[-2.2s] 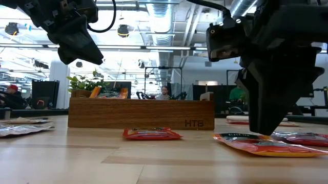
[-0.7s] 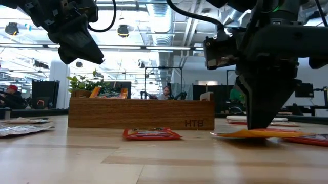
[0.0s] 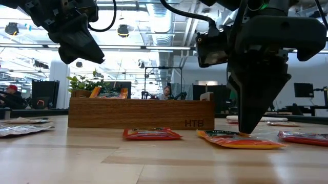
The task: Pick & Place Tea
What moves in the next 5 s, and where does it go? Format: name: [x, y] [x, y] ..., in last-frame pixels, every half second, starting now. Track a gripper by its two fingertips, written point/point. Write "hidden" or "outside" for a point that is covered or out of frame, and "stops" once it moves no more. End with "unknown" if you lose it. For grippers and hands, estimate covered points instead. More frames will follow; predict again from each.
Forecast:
orange tea packet: [240, 140] [240, 139] [243, 138] [246, 138] [248, 137] [248, 137] [245, 135] [239, 120] [238, 90] [201, 38] [155, 14]
robot's left gripper: [104, 61]/[104, 56] [104, 61]/[104, 56] [104, 61]/[104, 56] [104, 60]/[104, 56] [105, 59]/[106, 54] [108, 56]/[108, 51] [108, 56]/[108, 51] [108, 56]/[108, 51] [110, 43]/[109, 37] outside outside
robot's right gripper: [241, 132]/[239, 132] [247, 137]/[246, 136] [244, 137]/[243, 136] [246, 136]/[245, 136] [237, 115]/[236, 117] [241, 123]/[239, 124] [250, 146]/[247, 144] [251, 131]/[251, 131] [249, 77]/[249, 77] [201, 9]/[201, 9] [160, 0]/[160, 0]

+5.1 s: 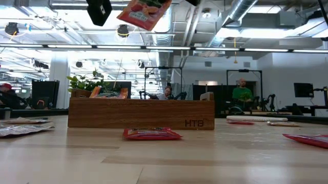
orange tea packet: [146, 9] [143, 8] [139, 5] [138, 5] [138, 5] [137, 6] [135, 4] [128, 17] [117, 41] [108, 62] [110, 72]
robot's left gripper: outside outside outside outside outside outside outside outside [125, 23]/[125, 23] [111, 43]/[111, 43] [105, 49]/[105, 49]
robot's right gripper: [160, 1]/[160, 1] outside outside outside outside outside outside outside/[156, 2] [190, 4]/[190, 7] [215, 8]/[214, 10] outside

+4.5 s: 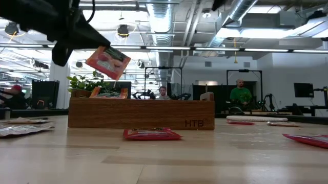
orange tea packet: [108, 62] [110, 72] [111, 80] [110, 84] [110, 87] [109, 90] [109, 93] [108, 97] stops
robot's left gripper: [111, 43]/[111, 43] [105, 49]/[105, 49] [110, 61]/[110, 61] [110, 65]/[110, 65] [109, 69]/[109, 69] [108, 71]/[108, 71] [108, 70]/[108, 70] [107, 72]/[108, 70] [109, 62]/[110, 59] [126, 54]/[128, 52] [120, 66]/[123, 64]
robot's right gripper: [215, 8]/[214, 10] outside outside outside outside stops

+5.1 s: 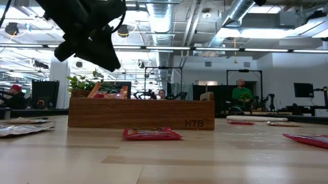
robot's left gripper: [116, 70]/[120, 68] [123, 73]/[127, 70] [119, 85]/[124, 83] [118, 86]/[122, 84] [110, 90]/[113, 88] [109, 74]/[112, 73] [79, 65]/[81, 65] [52, 62]/[52, 64] [40, 58]/[40, 59] [33, 78]/[34, 78] [45, 87]/[46, 87]

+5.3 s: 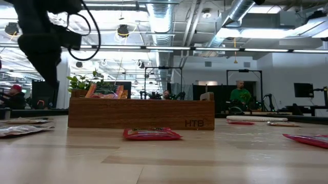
pale orange tea packet: [25, 121] [25, 121] [25, 121] [30, 121] [47, 120] [65, 120] [65, 120] [66, 120] [67, 119] [69, 116] [72, 114]
robot's left gripper: [56, 89]/[55, 89] [55, 101]/[55, 100] [46, 107]/[50, 106] [40, 120]/[44, 120] [45, 121]/[50, 122] [62, 115]/[69, 116] [63, 107]/[68, 108] [63, 113]/[67, 113] [64, 122]/[67, 123] [68, 121]/[69, 121] [67, 117]/[68, 117]

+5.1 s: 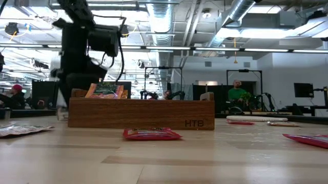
pale orange tea packet: [72, 113] [79, 116] stops
robot's left gripper: [69, 110]/[70, 110] [98, 63]/[99, 63] [85, 78]/[85, 78] [70, 103]/[70, 103] [78, 104]/[79, 104] [83, 105]/[84, 105] [85, 105]/[85, 105] [85, 105]/[86, 105] [86, 105]/[86, 105] [86, 105]/[91, 105] [76, 105]/[85, 106]
robot's right gripper: outside outside [221, 4]/[220, 11] [223, 1]/[221, 9] stops

